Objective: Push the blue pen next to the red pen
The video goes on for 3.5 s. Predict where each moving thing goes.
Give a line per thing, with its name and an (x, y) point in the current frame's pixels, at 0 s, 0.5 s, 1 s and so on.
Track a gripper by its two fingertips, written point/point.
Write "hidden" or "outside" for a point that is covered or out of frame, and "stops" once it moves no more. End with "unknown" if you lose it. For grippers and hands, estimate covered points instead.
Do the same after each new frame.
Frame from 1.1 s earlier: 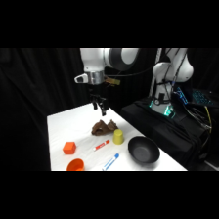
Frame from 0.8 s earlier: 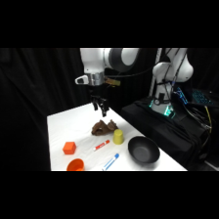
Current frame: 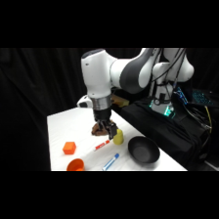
blue and white pen: (111, 162) (111, 162) (111, 162) (110, 161) (109, 160) (107, 158) (102, 150) (98, 145)
red and white pen: (102, 145) (102, 145) hidden hidden hidden hidden (102, 145) (99, 140)
black robot gripper: (101, 131)/(111, 139) (102, 145)/(113, 157) (108, 160)/(121, 175) (108, 161)/(121, 175) (109, 162)/(120, 175) (108, 161)/(118, 173) (103, 152)/(112, 164) (97, 141)/(104, 150)

